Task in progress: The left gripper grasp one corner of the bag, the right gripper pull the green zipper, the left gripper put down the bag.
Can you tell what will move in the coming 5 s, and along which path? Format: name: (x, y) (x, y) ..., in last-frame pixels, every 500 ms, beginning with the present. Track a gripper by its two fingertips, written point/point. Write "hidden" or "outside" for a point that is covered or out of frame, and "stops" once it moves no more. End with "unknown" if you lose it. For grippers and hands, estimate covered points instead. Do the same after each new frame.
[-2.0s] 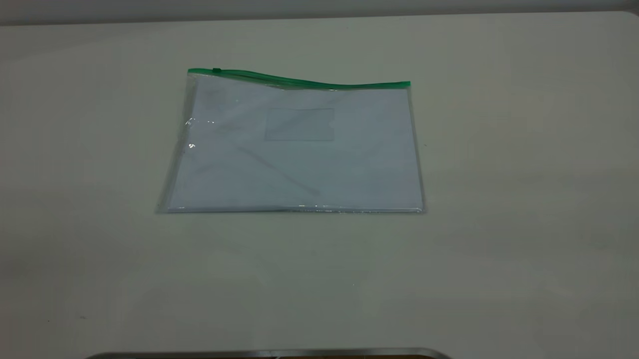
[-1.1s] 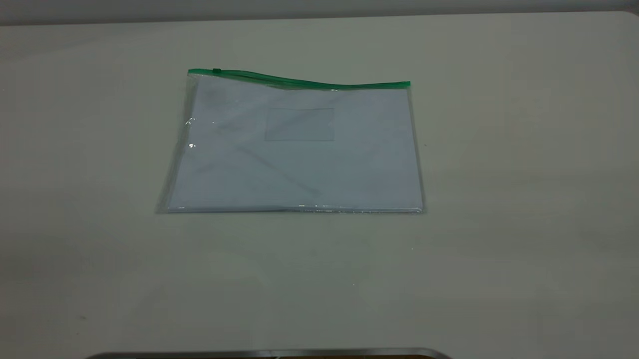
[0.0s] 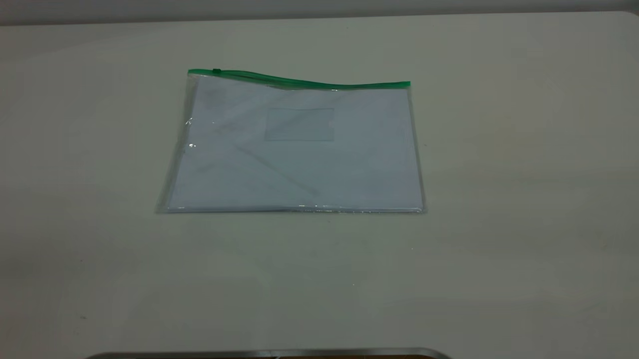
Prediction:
robot's left gripper: outside outside outside outside outside (115, 49)/(143, 47) (162, 83)/(184, 82) (186, 95)/(205, 93) (192, 97)/(211, 94) (215, 93)/(227, 89) (221, 92)/(222, 92)

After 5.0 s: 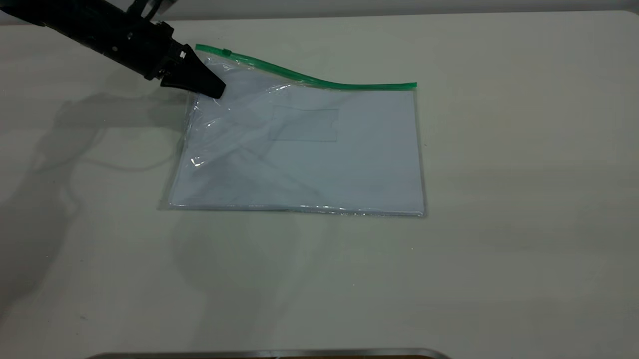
clear document bag with green zipper: (299, 143) (325, 144) (352, 146) (371, 160) (385, 181) (399, 202) (408, 204) (417, 205) (428, 205) (443, 198) (448, 197)
robot's left gripper: (221, 92)/(222, 92) (214, 38)/(214, 39) (262, 37)/(262, 38) (333, 74)/(332, 77) (364, 91)/(362, 93) (375, 91)/(374, 94) (381, 89)/(380, 92) (405, 91)/(404, 93) (409, 87)/(407, 90) (422, 79)/(421, 82) (420, 81)/(419, 83)
robot's right gripper: outside outside outside outside (472, 31)/(496, 22) (422, 80)/(445, 71) (414, 59)/(439, 53) (414, 57)/(439, 52) (411, 56)/(436, 51) (413, 59)/(434, 53) (423, 59)/(427, 58)

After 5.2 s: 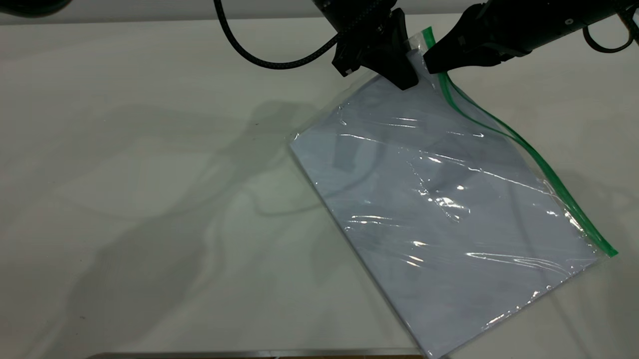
clear document bag with green zipper: (447, 197) (446, 197) (441, 197) (435, 197) (422, 192) (400, 187) (383, 183) (382, 182) (377, 173) (373, 151) (365, 151)
robot's left gripper: (420, 82)/(419, 84) (420, 84)/(419, 86) (421, 85)/(420, 87) (419, 83)/(418, 85) (417, 75)/(416, 78) (414, 76)/(414, 79) (410, 63)/(409, 66) (410, 62)/(410, 64) (409, 57)/(408, 60) (403, 36)/(403, 38) (382, 43)/(381, 45)
robot's right gripper: (426, 62)/(428, 61) (434, 66)/(437, 65) (439, 71)/(440, 71) (447, 82)/(448, 81) (449, 81)/(451, 80) (447, 94)/(448, 94) (444, 94)/(446, 94) (444, 94)/(446, 94) (445, 96)/(448, 95) (461, 131)/(464, 129) (473, 134)/(480, 130)

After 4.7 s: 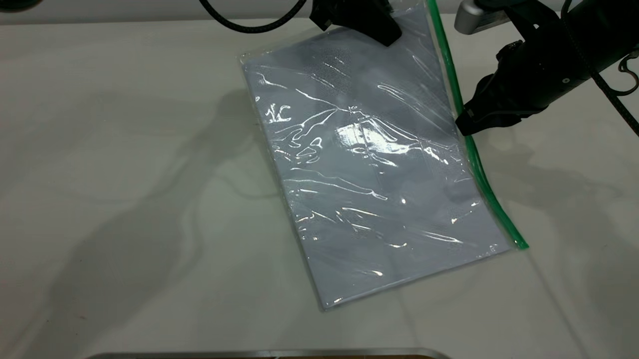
clear document bag with green zipper: (372, 151) (361, 152) (369, 151) (372, 152) (381, 194) stops
robot's left gripper: (400, 35)/(399, 37) (375, 43)/(374, 45) (381, 39)/(380, 41) (385, 35)/(384, 38) (380, 11)/(381, 33) outside outside outside outside outside outside
robot's right gripper: (464, 131)/(467, 129) (476, 135)/(485, 131) (464, 137)/(481, 127) (463, 133)/(481, 123) (469, 54)/(490, 45) outside outside outside outside outside outside

